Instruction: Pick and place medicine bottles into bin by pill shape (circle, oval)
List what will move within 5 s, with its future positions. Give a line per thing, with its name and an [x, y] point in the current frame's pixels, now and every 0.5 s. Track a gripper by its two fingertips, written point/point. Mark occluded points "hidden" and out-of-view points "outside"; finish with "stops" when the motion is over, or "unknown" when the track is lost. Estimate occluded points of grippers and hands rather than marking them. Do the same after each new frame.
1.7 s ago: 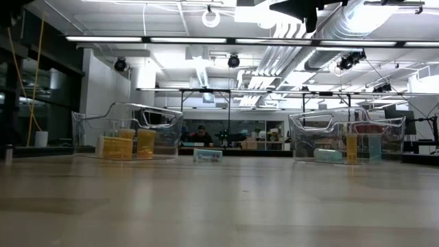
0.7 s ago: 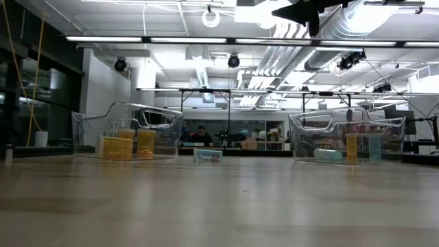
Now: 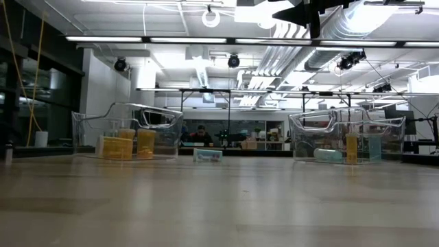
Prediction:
translucent teal pill bottle: hidden hidden hidden hidden [64, 34] [192, 36] [219, 45] [237, 50] [247, 49] [251, 48] [251, 47]
robot's left gripper: outside outside outside outside [87, 56]/[78, 47] [202, 56]/[202, 51] [228, 61]/[229, 57] [244, 68]/[246, 63] [256, 70]/[258, 64] [260, 64]/[263, 58] [260, 64]/[262, 59]
robot's right gripper: outside/[271, 15] [268, 1]/[272, 15] [268, 1]/[272, 15] outside/[272, 15] [262, 2]/[263, 17] [236, 16]/[238, 32] [237, 6]/[236, 29] [237, 19]/[238, 38] [239, 27]/[240, 45] [239, 29]/[240, 42] [239, 29]/[239, 40]

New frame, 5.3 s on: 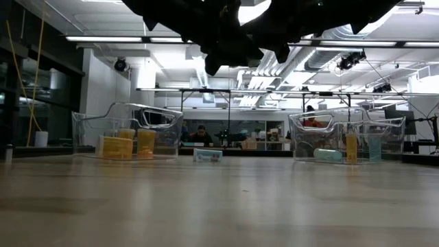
translucent teal pill bottle: [251, 47] [257, 38] [294, 24] [298, 27] [303, 38] [332, 91] [355, 137] [351, 151] [353, 156] stops
robot's left gripper: [259, 65]/[262, 60] [238, 72]/[242, 61] [204, 7]/outside [166, 2]/outside [167, 1]/outside [167, 2]/outside [167, 2]/outside [167, 2]/outside [167, 2]/outside [167, 2]/outside [170, 11]/outside
robot's right gripper: [239, 31]/[239, 38] [248, 23]/[249, 30] [287, 13]/[288, 18] [291, 13]/[292, 19] [294, 25]/[295, 31] [332, 110]/[337, 112] [338, 135]/[342, 136] [335, 134]/[343, 136] [294, 61]/[298, 72] outside/[282, 10] outside/[282, 7]

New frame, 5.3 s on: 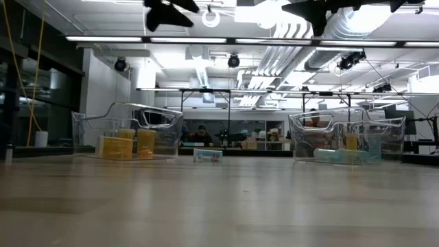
white-capped labelled pill bottle: [208, 156] [208, 156] [202, 155] [194, 155] [189, 155] [189, 155] [193, 156] [195, 156] [187, 155] [187, 155] [198, 147]
robot's left gripper: [192, 25]/[197, 12] [213, 96]/[219, 91] [211, 155]/[215, 156] [213, 152]/[216, 154] [216, 130]/[209, 130] [192, 143]/[181, 144] [196, 152]/[182, 155] [202, 154]/[187, 156] [194, 158]/[177, 159] [194, 160]/[178, 161] [193, 159]/[187, 160]
robot's right gripper: outside/[282, 7] outside/[282, 8] outside/[282, 16] [280, 5]/[280, 21] [280, 7]/[279, 23] [282, 17]/[282, 32] stops

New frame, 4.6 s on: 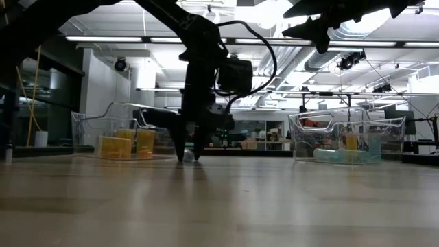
white-capped labelled pill bottle: [188, 155] [201, 145] [210, 94] hidden hidden hidden [173, 3] [147, 73] [139, 128] [144, 136] [149, 144]
robot's left gripper: [194, 160]/[180, 161] [198, 157]/[192, 158] [222, 105]/[219, 106] [217, 11]/[217, 5] outside outside outside [150, 74]/[153, 71] [144, 130]/[147, 127] [142, 136]/[147, 133] [144, 99]/[149, 91]
robot's right gripper: [282, 17]/[282, 33] [282, 17]/[282, 33] [282, 17]/[282, 32] [280, 9]/[280, 25] outside/[278, 13] stops

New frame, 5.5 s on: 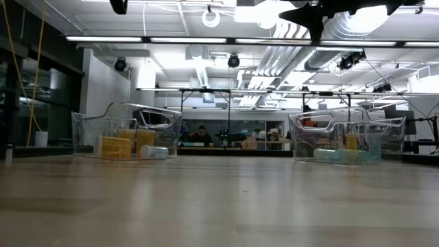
robot's left gripper: outside outside outside [102, 8]/[102, 8] [100, 29]/[100, 29] stops
robot's right gripper: outside/[278, 15] outside/[278, 14] [279, 1]/[278, 17] [278, 5]/[279, 23] [290, 17]/[290, 23] [333, 36]/[333, 36] [340, 63]/[340, 63] [335, 78]/[335, 78] stops

